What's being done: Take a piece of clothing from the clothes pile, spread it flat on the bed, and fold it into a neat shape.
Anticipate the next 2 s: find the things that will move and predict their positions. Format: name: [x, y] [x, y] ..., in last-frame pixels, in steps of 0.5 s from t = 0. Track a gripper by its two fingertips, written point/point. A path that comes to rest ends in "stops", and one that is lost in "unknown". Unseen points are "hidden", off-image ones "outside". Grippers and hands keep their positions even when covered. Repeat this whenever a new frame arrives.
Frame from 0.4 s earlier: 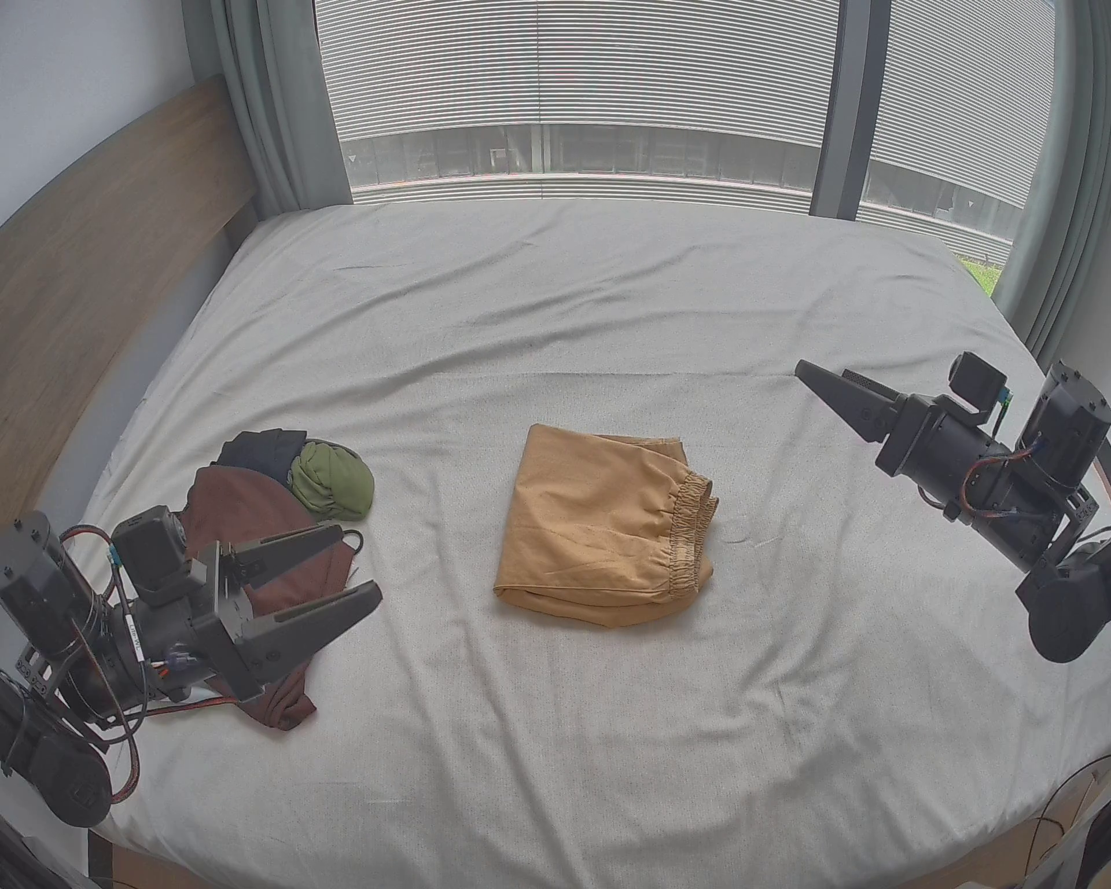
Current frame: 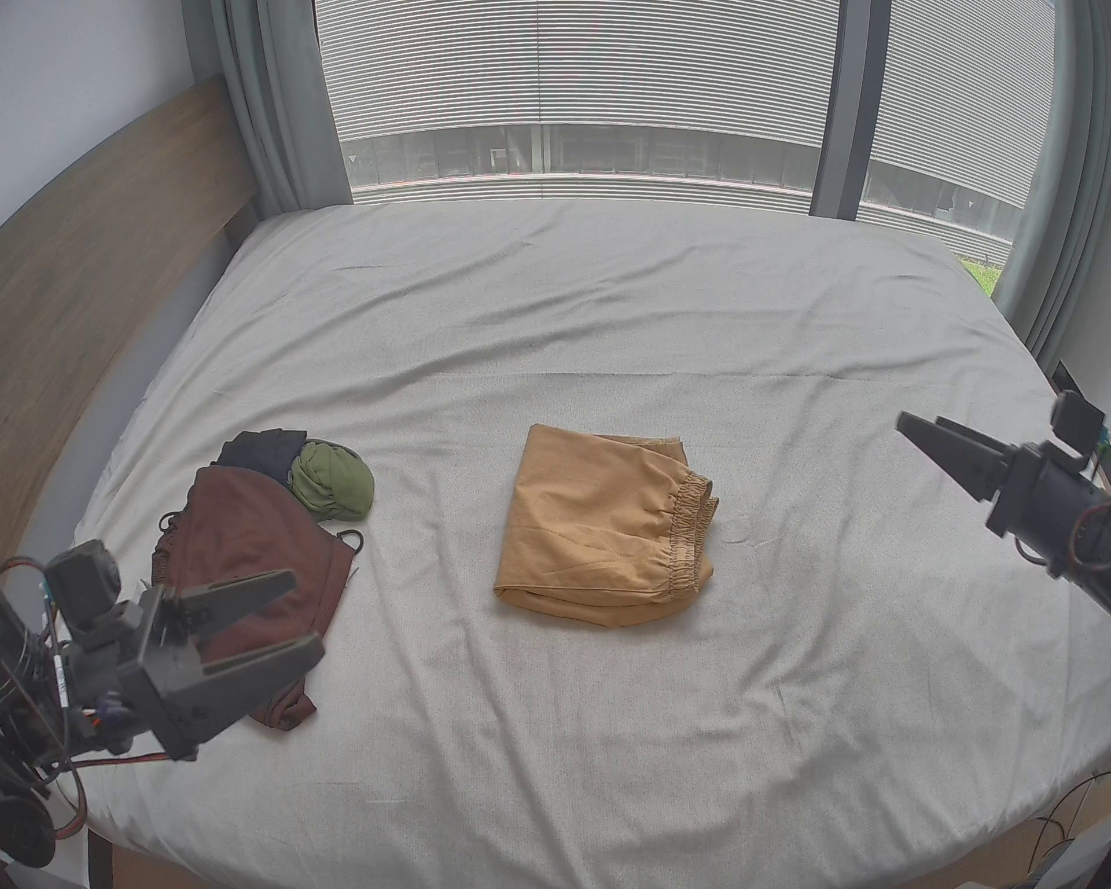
robot's left gripper: [287, 574]/[311, 643] [172, 693]/[218, 784] [63, 733]/[150, 799] [51, 744]/[131, 791] [50, 744]/[130, 791]
robot's right gripper: [908, 412]/[943, 417] [1059, 595]/[1087, 564] [1049, 734]/[1105, 697] stops

